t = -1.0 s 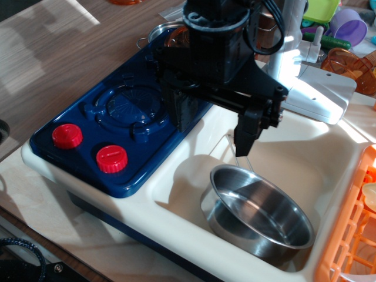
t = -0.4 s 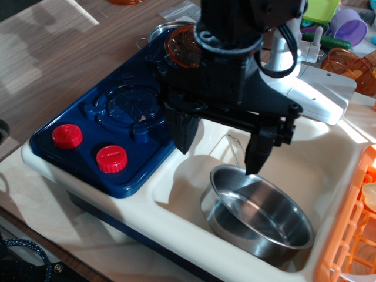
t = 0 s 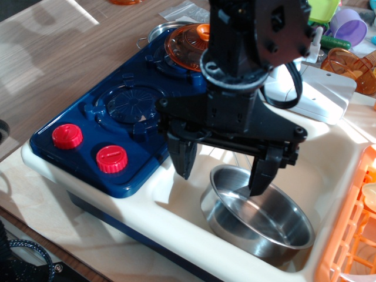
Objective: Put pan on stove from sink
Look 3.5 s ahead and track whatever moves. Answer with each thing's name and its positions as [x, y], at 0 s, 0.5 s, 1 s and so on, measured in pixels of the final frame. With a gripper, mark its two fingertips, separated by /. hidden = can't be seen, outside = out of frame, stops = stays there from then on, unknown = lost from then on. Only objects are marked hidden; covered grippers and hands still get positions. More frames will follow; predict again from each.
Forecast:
steel pan: [256, 213] [257, 212] [258, 212] [250, 203] [227, 183] [172, 133] [139, 92] [147, 72]
black robot gripper: [186, 179]/[255, 196] [192, 195]/[241, 207] [202, 204]/[219, 206] [194, 180]/[209, 183] [166, 152]/[182, 156] [112, 102]/[129, 109] [89, 62]/[103, 69] [99, 46]/[112, 53]

